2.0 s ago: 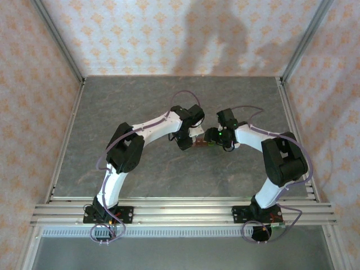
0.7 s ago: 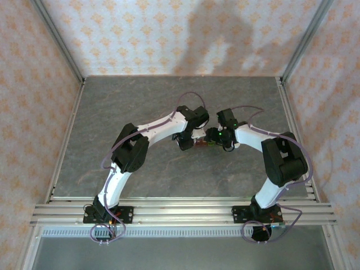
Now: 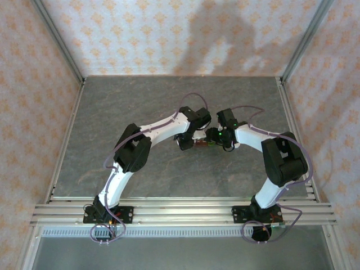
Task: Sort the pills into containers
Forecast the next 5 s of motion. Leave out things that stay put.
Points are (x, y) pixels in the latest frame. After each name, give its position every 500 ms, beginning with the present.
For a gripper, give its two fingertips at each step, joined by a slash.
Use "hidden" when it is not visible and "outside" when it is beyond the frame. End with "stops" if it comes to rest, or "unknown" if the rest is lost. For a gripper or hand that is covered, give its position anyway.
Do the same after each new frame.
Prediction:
white pill bottle: (190, 141) (190, 141) (190, 141) (190, 141) (188, 141) (186, 142) (188, 134) (189, 123) (185, 113) stops
robot's left gripper: (180, 139)/(183, 146) (180, 139)/(183, 146) (180, 138)/(183, 146) (180, 139)/(182, 147) (178, 140)/(181, 147) (176, 141)/(180, 148) (179, 137)/(184, 143) (187, 119)/(193, 124) (184, 109)/(190, 115) (182, 110)/(188, 116) (182, 111)/(188, 118)
robot's right gripper: (207, 139)/(219, 142) (207, 139)/(219, 142) (207, 139)/(219, 142) (207, 139)/(219, 142) (207, 139)/(218, 142) (207, 139)/(218, 142) (207, 139)/(219, 142) (213, 126)/(226, 130) (231, 132)/(245, 137) (231, 140)/(244, 144) (232, 142)/(241, 145)

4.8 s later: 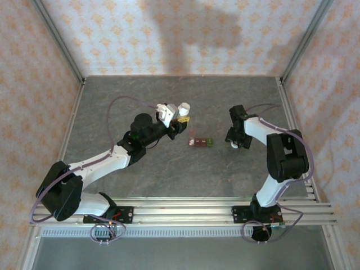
white pill bottle: (183, 113) (183, 114) (184, 120) (186, 122) stops
white bottle cap: (235, 144) (235, 144) (222, 122) (208, 112) (201, 112) (198, 113) (197, 115) (197, 116) (195, 117) stops
robot's left gripper: (182, 111)/(188, 117) (182, 112)/(188, 118) (180, 118)/(186, 124) (184, 120)/(190, 126) (189, 119)/(193, 125) (191, 118)/(195, 124) (191, 118)/(195, 124) (191, 119)/(195, 125) (190, 119)/(194, 126) (187, 121)/(192, 127) (189, 117)/(193, 123)
robot's right gripper: (232, 141)/(243, 145) (232, 142)/(239, 144) (221, 116)/(228, 118) (206, 107)/(212, 108) (198, 108)/(204, 109) (197, 112)/(202, 112) (195, 113)/(200, 113) (194, 114)/(199, 114) (193, 116)/(198, 116) (190, 116)/(196, 118) (187, 109)/(197, 114)

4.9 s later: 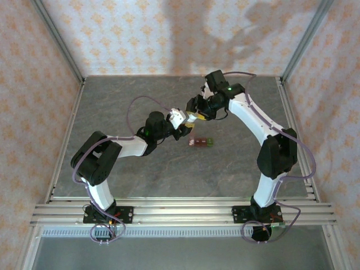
robot's right gripper: (188, 112)/(197, 116) (190, 97)/(203, 105) (195, 104)/(205, 106) (191, 111)/(201, 111) (190, 114)/(199, 114) (190, 116)/(195, 117) (186, 114)/(192, 118) (196, 102)/(207, 111) (197, 110)/(209, 110) (192, 115)/(201, 113) (192, 115)/(197, 114)

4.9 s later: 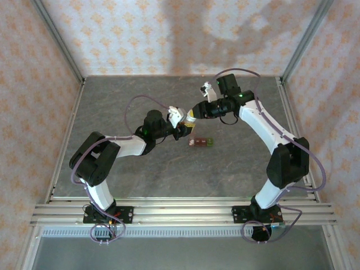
robot's right gripper: (192, 115)/(197, 114) (188, 113)/(194, 116) (198, 101)/(210, 109) (193, 106)/(205, 108) (190, 110)/(199, 111) (191, 112)/(196, 112) (189, 111)/(194, 115) (197, 94)/(208, 103) (194, 103)/(206, 105) (188, 114)/(198, 114) (187, 114)/(194, 116)

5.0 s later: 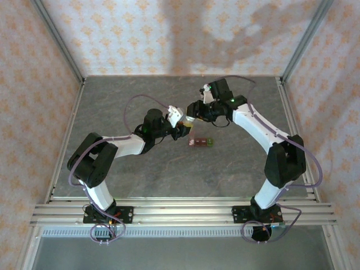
robot's right gripper: (187, 114)/(194, 116) (188, 110)/(201, 116) (198, 104)/(210, 108) (193, 113)/(204, 113) (191, 114)/(199, 115) (189, 114)/(194, 116) (187, 112)/(199, 118) (199, 101)/(211, 108) (192, 106)/(202, 106) (191, 110)/(198, 110) (189, 116)/(194, 117)

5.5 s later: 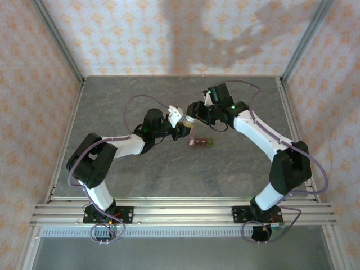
robot's right gripper: (188, 113)/(195, 117) (197, 102)/(207, 108) (192, 106)/(203, 108) (190, 111)/(198, 112) (190, 112)/(195, 114) (189, 109)/(196, 114) (198, 95)/(210, 101) (192, 109)/(202, 109) (192, 112)/(198, 113) (190, 113)/(195, 115) (193, 105)/(201, 111)

